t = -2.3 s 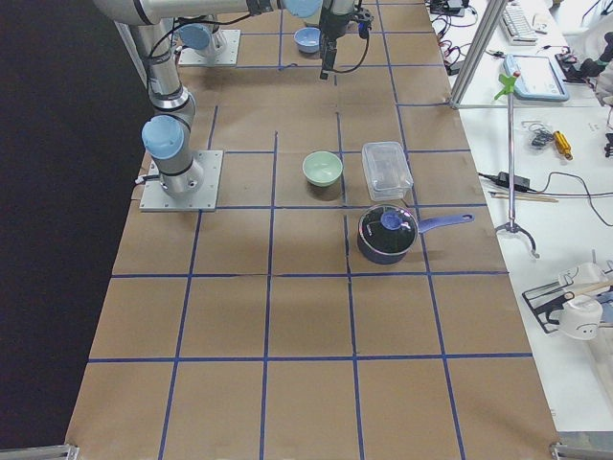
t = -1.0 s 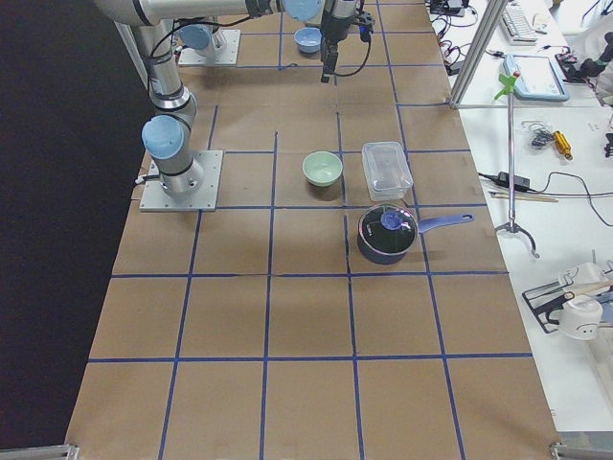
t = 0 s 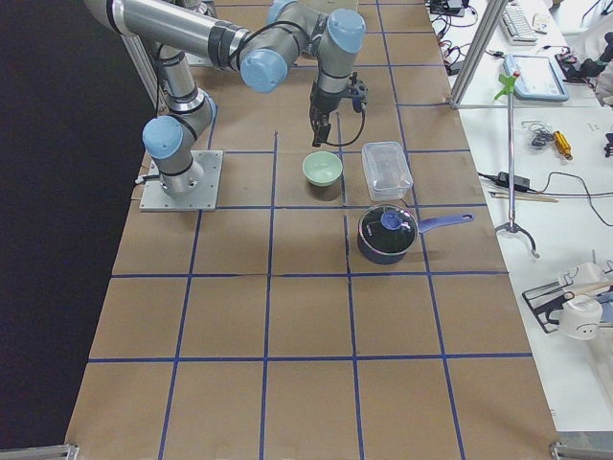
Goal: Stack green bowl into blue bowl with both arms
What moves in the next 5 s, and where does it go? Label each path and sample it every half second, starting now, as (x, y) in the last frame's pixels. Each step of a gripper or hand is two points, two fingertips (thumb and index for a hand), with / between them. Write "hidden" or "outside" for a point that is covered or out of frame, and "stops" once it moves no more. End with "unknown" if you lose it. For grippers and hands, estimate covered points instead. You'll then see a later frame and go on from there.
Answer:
green bowl: (323, 169) (323, 169) (323, 169) (323, 169) (323, 169) (323, 169) (323, 168) (325, 165) (327, 163) (332, 134) (335, 119)
blue bowl: hidden hidden (309, 39) (309, 39) (309, 39) (309, 39) (312, 41) (320, 46) (327, 51) (337, 72) (341, 85)
right gripper: (317, 147)/(319, 139) (317, 156)/(319, 148) (318, 166)/(320, 158) (324, 180)/(324, 171) (323, 188)/(323, 179) (319, 188)/(320, 181) (321, 185)/(321, 181) (325, 181)/(325, 178) (329, 177)/(329, 174) (335, 151)/(335, 147) (337, 137)/(338, 133)
left gripper: outside outside outside outside (315, 34)/(316, 29) (311, 48)/(312, 44) (314, 52)/(315, 49) (322, 56)/(323, 53) (330, 60)/(331, 57) (341, 82)/(342, 80) (345, 96)/(346, 92)

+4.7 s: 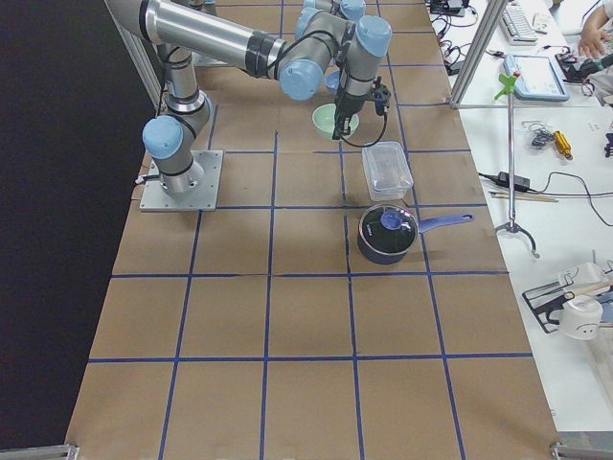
green bowl: (335, 121) (334, 118) (334, 114) (336, 105) (340, 89) (340, 71) (338, 64) (339, 80) (340, 88) (339, 91) (338, 93)
blue bowl: (342, 82) (340, 88) (339, 93) stops
right gripper: (337, 139)/(338, 135) (336, 136)/(337, 132) (336, 133)/(337, 129) (337, 122)/(338, 118) (340, 104)/(340, 101) (337, 85)/(338, 81) (333, 77)/(334, 74) (336, 92)/(337, 89) (339, 94)/(340, 90) (341, 88)/(343, 83) (341, 83)/(343, 77)
person's hand: (601, 52)/(591, 58) (601, 52)/(591, 58) (601, 52)/(592, 58) (597, 52)/(588, 58) (590, 52)/(582, 57) (585, 50)/(576, 55) stops

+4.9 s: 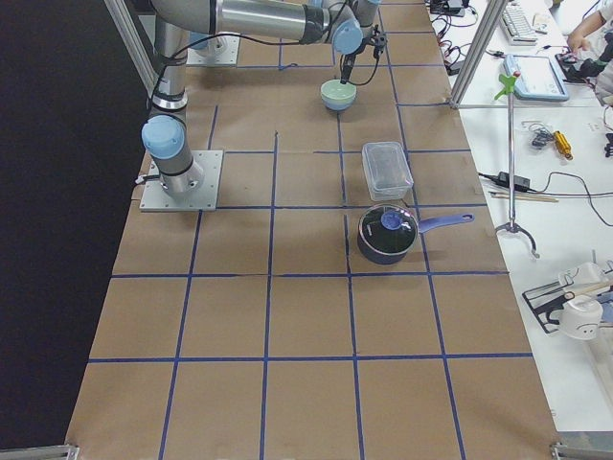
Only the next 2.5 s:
right gripper: (343, 83)/(345, 78) (333, 81)/(335, 75) (323, 79)/(325, 73) (320, 79)/(321, 73) (321, 82)/(322, 76) (322, 85)/(323, 78)

